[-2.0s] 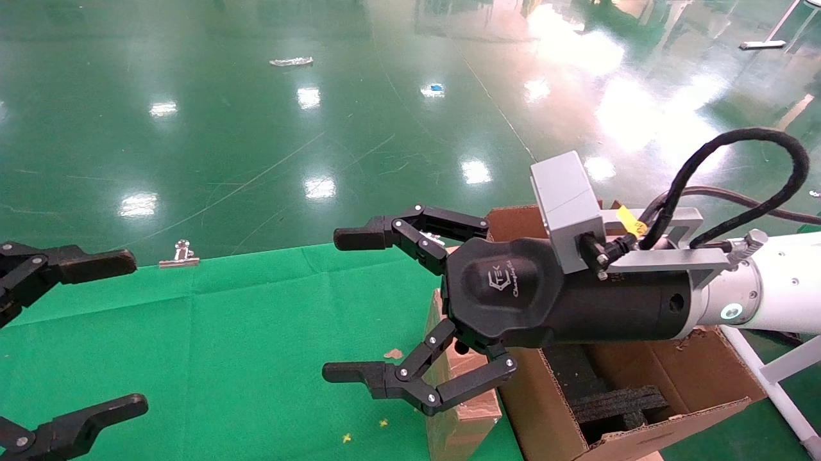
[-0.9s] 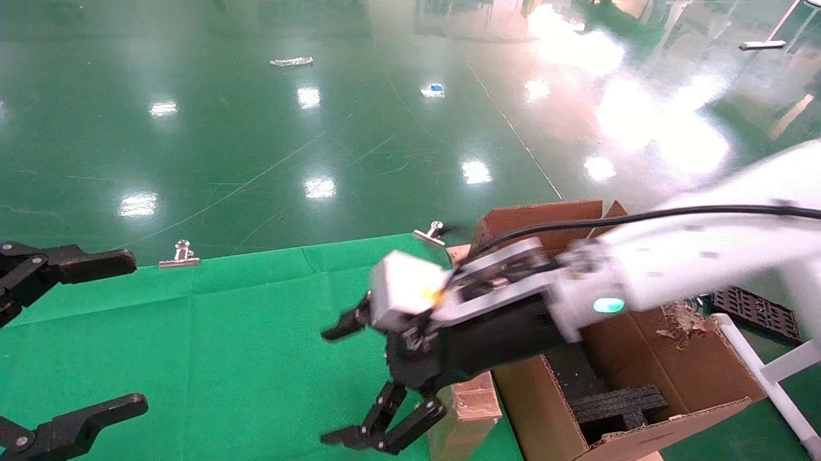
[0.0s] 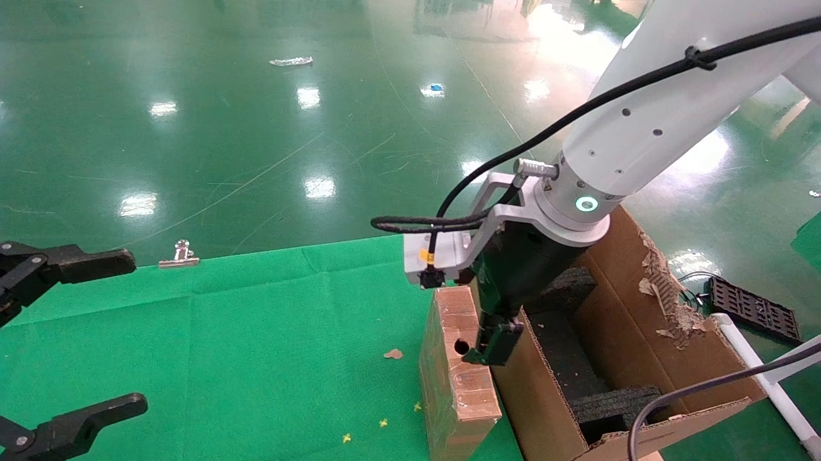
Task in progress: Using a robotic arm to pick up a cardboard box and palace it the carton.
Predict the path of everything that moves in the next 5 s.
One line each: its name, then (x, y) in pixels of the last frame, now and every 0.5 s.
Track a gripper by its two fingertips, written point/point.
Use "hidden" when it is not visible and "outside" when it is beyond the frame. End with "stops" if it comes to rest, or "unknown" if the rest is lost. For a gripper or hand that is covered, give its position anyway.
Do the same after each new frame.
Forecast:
small brown cardboard box: (457, 378) (457, 378) (457, 378) (457, 378) (459, 377) (462, 377) (459, 326) (448, 201) (590, 151) (655, 272) (650, 311)
robot's left gripper: outside/(29, 324) outside/(29, 324) outside/(29, 324) outside/(29, 324) outside/(29, 324) outside/(32, 325) (53, 442)/(48, 336) (69, 406)/(65, 357) (72, 386)/(71, 374) (72, 384)/(71, 376) (71, 397)/(68, 365)
robot's right gripper: (454, 370)/(446, 308) (470, 386)/(463, 324) (461, 363)/(488, 319) (441, 368)/(482, 344) (439, 387)/(480, 360) (444, 390)/(481, 365) (451, 380)/(475, 363) (460, 245)/(468, 238) (590, 179)/(598, 175) (647, 269)/(656, 266) (659, 303)/(668, 302)

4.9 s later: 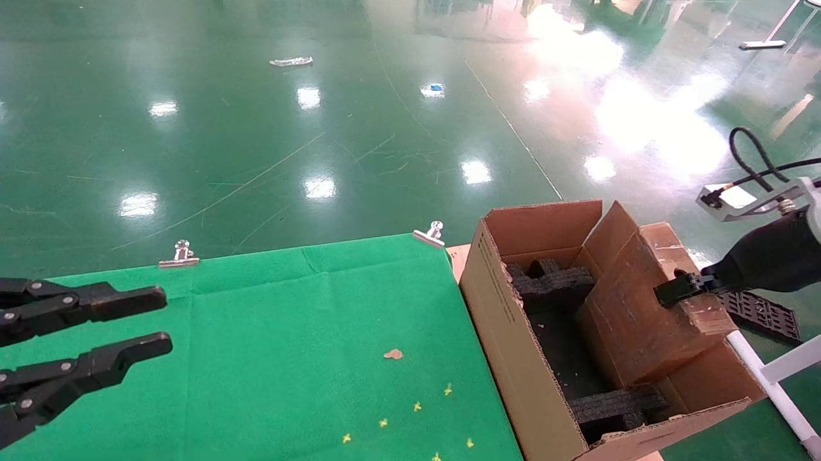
small brown cardboard box: (653, 309) (640, 322) (627, 336) (626, 336) (613, 340) (598, 346) (591, 348) stops
robot's left gripper: (71, 392)/(70, 369) (63, 423)/(58, 346) (44, 457)/(39, 329) outside/(30, 324) stops
robot's right gripper: (657, 299)/(666, 298) (654, 320)/(663, 319) (631, 341)/(640, 339) (631, 343)/(639, 341) (631, 342)/(646, 338) (614, 323)/(642, 314) (599, 228)/(636, 215) (575, 200)/(612, 182) (477, 234)/(503, 209) (402, 270)/(422, 231) (355, 314)/(367, 248)

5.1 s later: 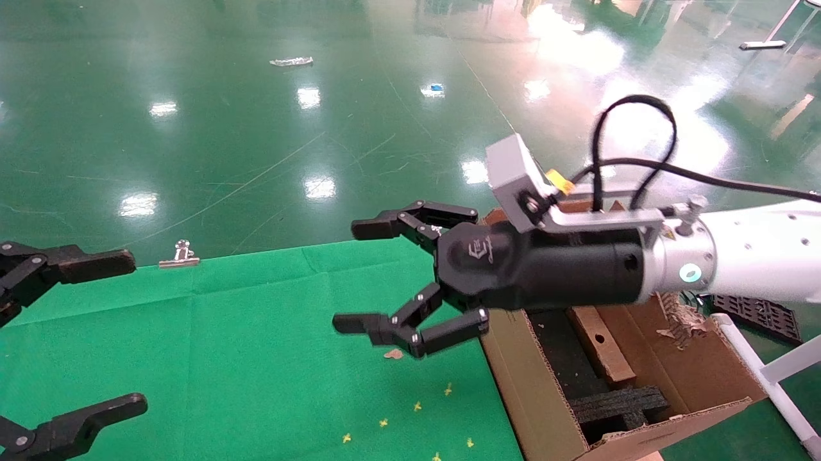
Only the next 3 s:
robot's right gripper: (350, 326)/(360, 252) (342, 381)/(345, 273) (342, 378)/(345, 271) stops

